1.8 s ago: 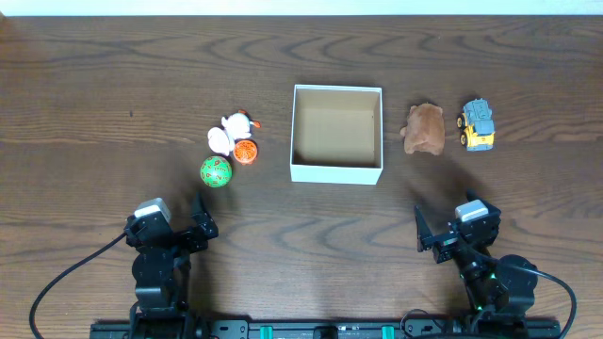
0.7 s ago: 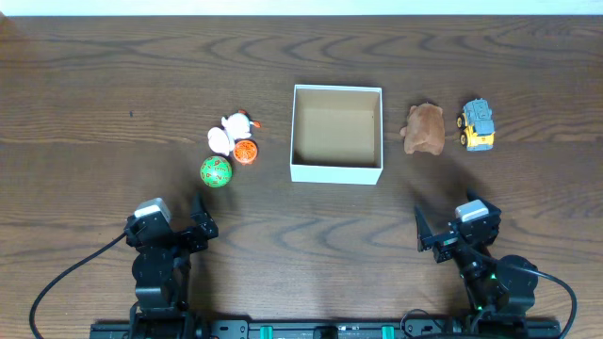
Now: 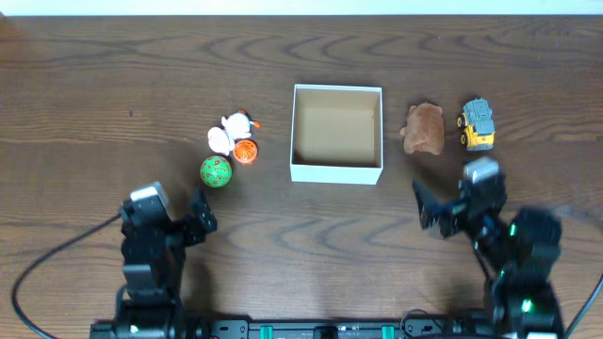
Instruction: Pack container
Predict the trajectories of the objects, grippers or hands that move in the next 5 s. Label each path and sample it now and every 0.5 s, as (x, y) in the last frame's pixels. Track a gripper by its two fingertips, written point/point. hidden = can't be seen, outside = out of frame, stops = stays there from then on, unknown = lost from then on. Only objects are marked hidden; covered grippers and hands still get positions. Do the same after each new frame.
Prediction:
brown plush animal: (423, 129) (423, 129) (423, 129) (423, 129) (419, 131) (399, 93) (371, 101) (358, 124) stops
robot's left gripper: (153, 202)/(198, 188) (146, 149)/(194, 132) (145, 142)/(192, 124) stops
robot's right gripper: (414, 179)/(461, 161) (416, 89)/(460, 75) (418, 73)/(465, 70) (410, 103)/(447, 106) (414, 122)/(424, 123) (408, 80)/(412, 80) (367, 97)/(370, 97) (355, 120)/(359, 120) (343, 117)/(366, 116) (371, 71)/(419, 72) (471, 85)/(516, 99)

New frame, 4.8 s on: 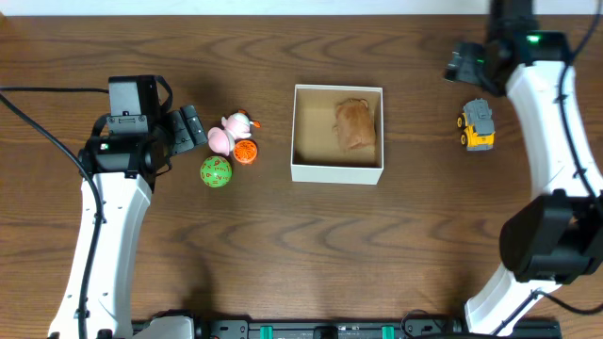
yellow and grey toy truck: (477, 124) (476, 124) (475, 124) (469, 121) (422, 94) (350, 80) (325, 110) (318, 115) stops
robot's left gripper: (145, 142)/(192, 124) (145, 142)/(192, 124) (145, 142)/(192, 124) (145, 142)/(192, 124) (145, 142)/(192, 124) (145, 142)/(192, 124) (145, 142)/(192, 124) (145, 142)/(192, 124) (150, 144)/(196, 126) (189, 146)/(229, 138) (204, 143)/(229, 143)
robot's right gripper: (460, 71)/(505, 84) (460, 102)/(502, 109) (465, 114)/(493, 119) (468, 115)/(488, 118) (423, 60)/(445, 59) (322, 90)/(338, 74) (315, 118)/(319, 99) (312, 128)/(325, 89) (379, 56)/(428, 42) (444, 66)/(488, 83) (441, 69)/(485, 86)

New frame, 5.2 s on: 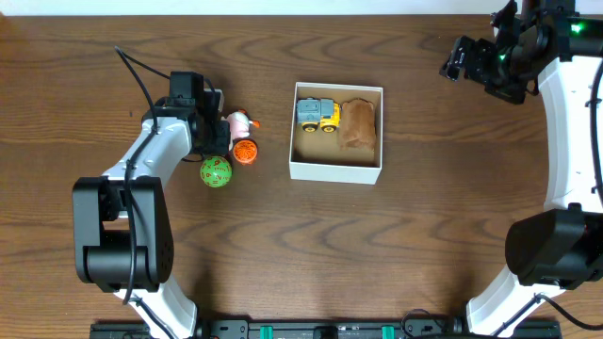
yellow and grey toy truck: (318, 115) (318, 115) (319, 117) (320, 120) (321, 122) (322, 124) stops
pink and white toy duck: (231, 131) (231, 106) (283, 129) (336, 151) hidden hidden hidden (361, 161) (358, 164) stops
white cardboard box: (336, 133) (336, 133) (339, 135) (341, 137) (343, 139) (346, 141) stops
robot's left gripper: (210, 141)/(225, 142) (218, 110)/(220, 111) (291, 118)/(293, 119) (334, 151)/(335, 152) (341, 149)/(342, 150) (348, 148)/(350, 149) (349, 147)/(369, 165) (287, 123)/(330, 150) (188, 161)/(236, 159) (205, 182)/(239, 181) (204, 170)/(236, 171)

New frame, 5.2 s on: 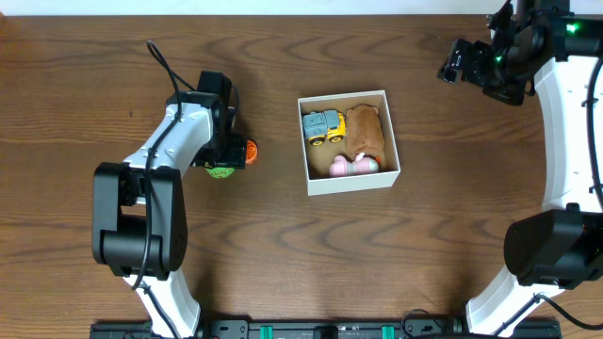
green patterned ball: (220, 163) (218, 160) hidden hidden (320, 154) stops
round orange toy: (245, 152) (245, 152) (245, 152) (245, 152) (245, 152) (245, 152) (245, 152) (245, 152) (245, 152) (243, 156) (249, 126)
robot's left gripper: (206, 162)/(237, 164) (209, 173)/(228, 174) (266, 109)/(287, 117) (322, 138)/(338, 148) (302, 128)/(341, 151) (211, 120)/(257, 124) (216, 148)/(255, 146) (226, 156)/(263, 155) (231, 153)/(259, 152) (234, 159)/(254, 158) (244, 121)/(266, 123)

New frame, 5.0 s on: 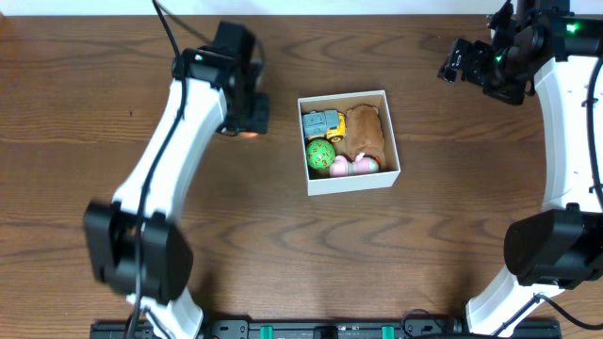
round orange toy: (249, 126) hidden (342, 143) stops
robot's left gripper: (244, 121)/(266, 123) (339, 117)/(360, 126) (324, 130)/(363, 147) (226, 81)/(284, 92) (84, 139)/(156, 124) (93, 144)/(160, 130) (106, 137)/(169, 125) stops
robot's right gripper: (440, 73)/(484, 90) (440, 73)/(484, 90) (440, 74)/(484, 90) (444, 56)/(492, 64) (459, 71)/(526, 51) (478, 94)/(553, 75) (477, 95)/(551, 77) (477, 109)/(552, 90) (442, 166)/(499, 152) (429, 198)/(481, 186) (425, 204)/(476, 193)

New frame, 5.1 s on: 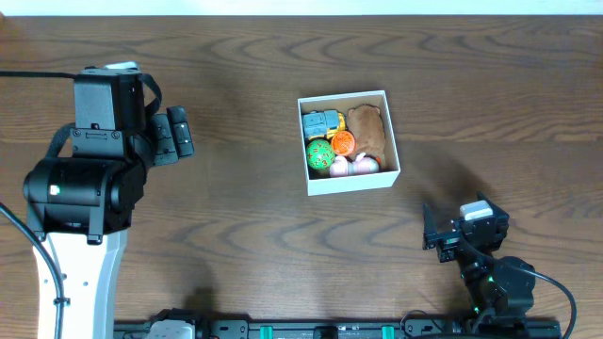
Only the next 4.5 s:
robot's left gripper: (109, 135)/(172, 124) (109, 135)/(172, 124) (98, 125)/(161, 112) (131, 129)/(183, 114) (135, 187)/(185, 171) (139, 204)/(188, 188) (137, 211)/(183, 194) stops

